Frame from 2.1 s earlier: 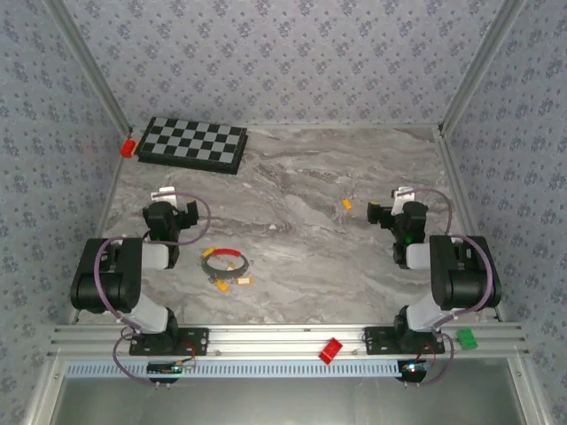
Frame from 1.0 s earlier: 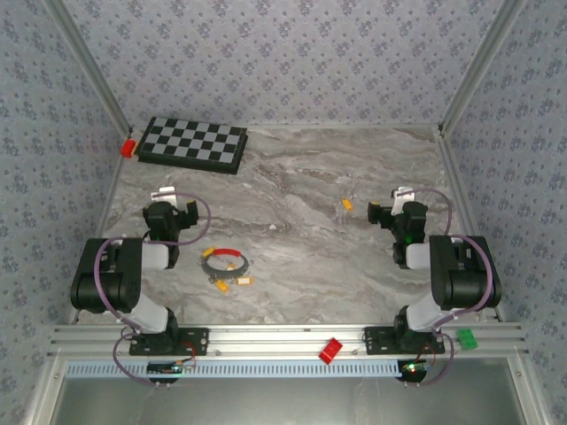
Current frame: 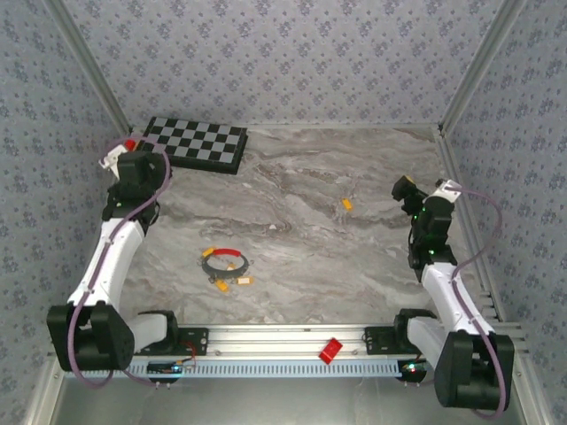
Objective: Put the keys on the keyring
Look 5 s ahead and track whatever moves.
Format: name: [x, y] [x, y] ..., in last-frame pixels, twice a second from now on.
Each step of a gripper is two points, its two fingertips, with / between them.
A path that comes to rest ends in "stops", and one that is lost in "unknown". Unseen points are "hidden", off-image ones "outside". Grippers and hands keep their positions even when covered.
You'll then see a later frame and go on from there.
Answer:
large metal keyring with red grip and yellow tags: [225, 266] [225, 266] [225, 266] [225, 266] [225, 266] [224, 266] [226, 265] [250, 245] [288, 211] [300, 195] [309, 180]
robot's left gripper: [125, 184]/[153, 163] [180, 222]/[210, 209] [194, 244]/[225, 238] [188, 248]/[220, 241] [185, 249]/[216, 242] [183, 249]/[214, 241] [182, 250]/[213, 242] [190, 240]/[220, 234] [221, 203]/[249, 201] [249, 189]/[274, 190] [259, 187]/[276, 189]
robot's right gripper: [407, 179]/[434, 195] [360, 183]/[384, 193] [308, 215]/[333, 213] [265, 268]/[274, 261] [247, 271]/[253, 266] [244, 272]/[249, 268] [247, 271]/[247, 271] [259, 240]/[259, 240] [295, 199]/[295, 199] [308, 177]/[308, 177] [313, 164]/[313, 164]

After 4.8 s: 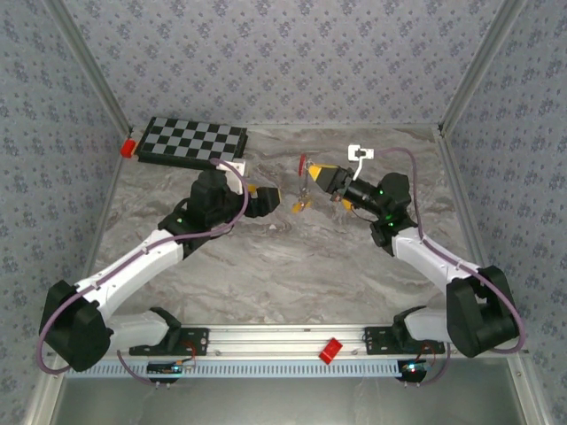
large metal keyring with red grip and yellow tags: [304, 182] [316, 177] [307, 182] [300, 185] [303, 185] [302, 185] [300, 185] [303, 189] [304, 190] stops
robot's left gripper: [256, 188]/[277, 190] [266, 184]/[278, 185] [290, 166]/[296, 167] [298, 161]/[301, 162] [301, 163]/[302, 163] [301, 162]/[303, 162] [302, 162]/[304, 162] [303, 162]/[303, 162] [304, 173]/[304, 173] stops

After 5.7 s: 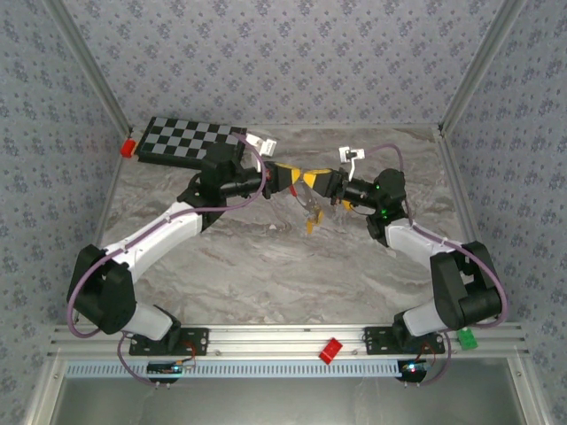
large metal keyring with red grip and yellow tags: [305, 197] [299, 187] [299, 182] [297, 184] [295, 185] [299, 187] [293, 197] [293, 201] [295, 204] stops
robot's left gripper: [299, 171]/[299, 171] [285, 166]/[294, 170] [283, 165]/[290, 166] [292, 165]/[296, 166] [296, 165]/[296, 165] [297, 168]/[297, 168] [292, 179]/[292, 179] [293, 186]/[293, 186] [294, 187]/[294, 187] [295, 189]/[295, 189] [294, 184]/[297, 187]
robot's right gripper: [304, 176]/[304, 176] [308, 171]/[308, 171] [307, 166]/[307, 166] [303, 167]/[303, 167] [303, 167]/[303, 167] [307, 167]/[309, 164] [313, 182]/[318, 178] [297, 195]/[300, 191] [300, 191]/[303, 187] stops

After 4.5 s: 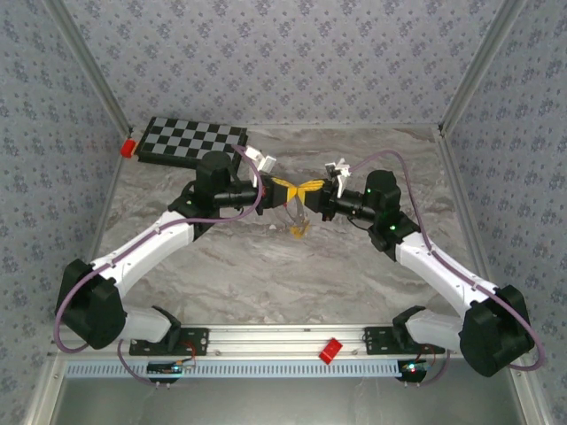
robot's left gripper: [295, 189]/[295, 189] [294, 184]/[297, 187] [290, 178]/[295, 180] [296, 177]/[299, 179] [301, 181]/[302, 182] [301, 180]/[302, 181] [301, 183]/[301, 183] [300, 187]/[300, 187] [301, 190]/[301, 190] stops
robot's right gripper: [298, 191]/[299, 189] [299, 188]/[299, 188] [302, 184]/[302, 184] [303, 183]/[303, 183] [304, 181]/[304, 181] [305, 181]/[305, 181] [305, 183]/[310, 178] [313, 188]/[320, 182] [303, 189]/[309, 184] [304, 189]/[308, 186] [303, 191]/[305, 188]

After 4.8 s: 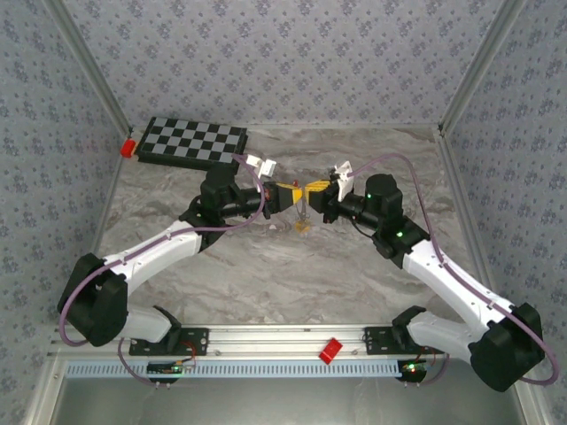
large metal keyring with red grip and yellow tags: [300, 205] [302, 207] [302, 208] [301, 208] [301, 207] [301, 205] [300, 205] [301, 205] [303, 209] [298, 211] [291, 211]
robot's right gripper: [305, 189]/[307, 188] [303, 190]/[304, 189] [305, 189]/[305, 189] [304, 190]/[304, 189] [305, 188]/[305, 188] [306, 184]/[306, 184] [306, 184]/[306, 184] [306, 185]/[306, 185] [308, 187]/[313, 183] [323, 188]/[335, 182] [321, 193]/[343, 184]

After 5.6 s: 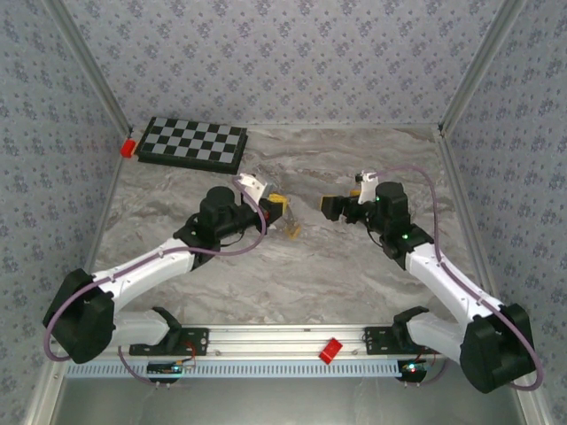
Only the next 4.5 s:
robot's right gripper: [324, 198]/[350, 194] [339, 195]/[350, 196] [345, 190]/[353, 192] [341, 193]/[348, 194] [338, 197]/[343, 198] [339, 197]/[342, 197] [339, 198]/[342, 199] [340, 200]/[345, 201] stops

